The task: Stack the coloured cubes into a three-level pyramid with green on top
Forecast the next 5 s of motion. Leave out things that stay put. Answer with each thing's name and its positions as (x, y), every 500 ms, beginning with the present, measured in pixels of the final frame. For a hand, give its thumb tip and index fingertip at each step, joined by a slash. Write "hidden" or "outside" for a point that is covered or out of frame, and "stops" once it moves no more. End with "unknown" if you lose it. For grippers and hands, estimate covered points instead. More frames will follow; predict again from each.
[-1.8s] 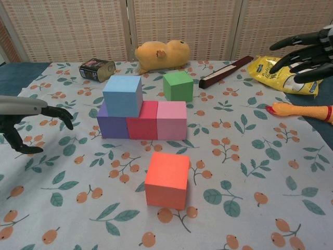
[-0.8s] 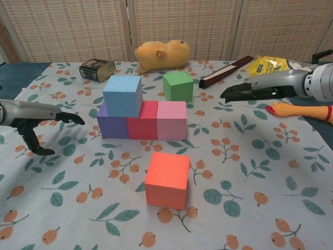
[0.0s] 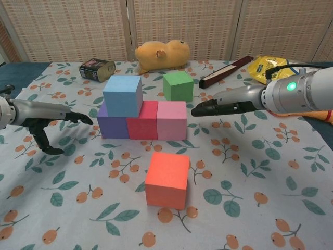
left robot hand: (64, 152)/(93, 124) (68, 151)/(97, 124) (74, 151)/(99, 124) (78, 151)/(101, 122) (78, 150)/(102, 122) (81, 148)/(104, 120) (80, 148)/(104, 120) (62, 139)/(86, 111) (19, 107)/(36, 79) (20, 85)/(37, 53) (73, 78)/(93, 41)
right robot hand: (201, 114)/(191, 113) (195, 114)/(184, 113) (191, 114)/(181, 112) (192, 114)/(182, 112) (194, 113)/(184, 111) (195, 114)/(185, 112) (198, 113)/(187, 110) (223, 92)/(211, 84) (287, 62)/(275, 39) outside outside

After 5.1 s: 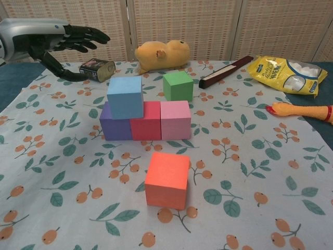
left robot hand: (89, 78)/(110, 40) (119, 95)/(144, 59) (125, 99)/(148, 67) (125, 101)/(146, 72) (123, 102)/(144, 74) (119, 103)/(141, 75) (119, 103)/(141, 74) (120, 102)/(142, 68) (122, 104)/(143, 69) (123, 103)/(143, 70) (126, 100)/(144, 71)

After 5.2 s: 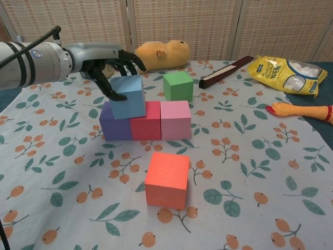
left robot hand: (127, 98)/(145, 71) (126, 95)/(145, 69) (122, 97)/(142, 73) (122, 99)/(142, 74) (124, 100)/(144, 76) (121, 99)/(142, 72) (105, 86)/(126, 45) (14, 90)/(30, 46) (0, 97)/(10, 57) (0, 99)/(12, 59) (0, 100)/(16, 60)
right robot hand: outside outside outside outside outside outside outside (332, 119)/(289, 67) (251, 167)/(209, 109) (194, 187)/(163, 130) (178, 193)/(150, 141)

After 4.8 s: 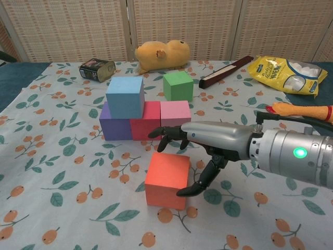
orange cube: (167, 181) (172, 174) (200, 90) (195, 81) (181, 94) (175, 95) (175, 96) (175, 96) (170, 89) (164, 93) (161, 95)
right robot hand: (176, 194)/(148, 136) (180, 191)/(153, 148) (210, 101)/(180, 63) (203, 89)/(176, 59) (189, 101)/(159, 67) (183, 103)/(150, 59) (188, 103)/(155, 61) (190, 102)/(160, 61) (184, 95)/(159, 63) (177, 99)/(152, 67) (175, 101)/(149, 69)

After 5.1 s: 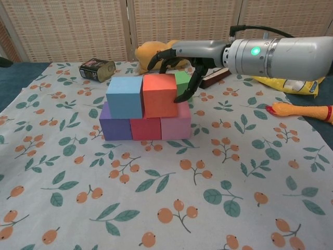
right robot hand: (174, 101)/(148, 69) (173, 103)/(147, 70) (172, 101)/(147, 67) (170, 102)/(145, 67) (170, 103)/(144, 66) (170, 104)/(144, 64) (173, 103)/(146, 64) (191, 89)/(163, 52) (217, 61)/(197, 44) (196, 66)/(178, 60) (199, 75)/(181, 69)

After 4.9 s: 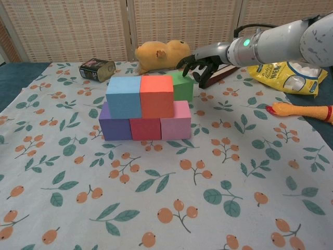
green cube: (178, 87) (190, 85) (199, 98) (201, 101) (200, 101) (199, 98) (196, 61) (179, 44) (151, 55) (139, 61) (134, 64)
right robot hand: (194, 73)/(176, 68) (219, 81)/(199, 76) (251, 82)/(227, 60) (229, 96)/(207, 60) (209, 105)/(190, 72) (203, 102)/(193, 82) (204, 66)/(188, 40) (187, 48)/(168, 20) (156, 59)/(141, 32) (142, 65)/(131, 38) (137, 67)/(127, 42)

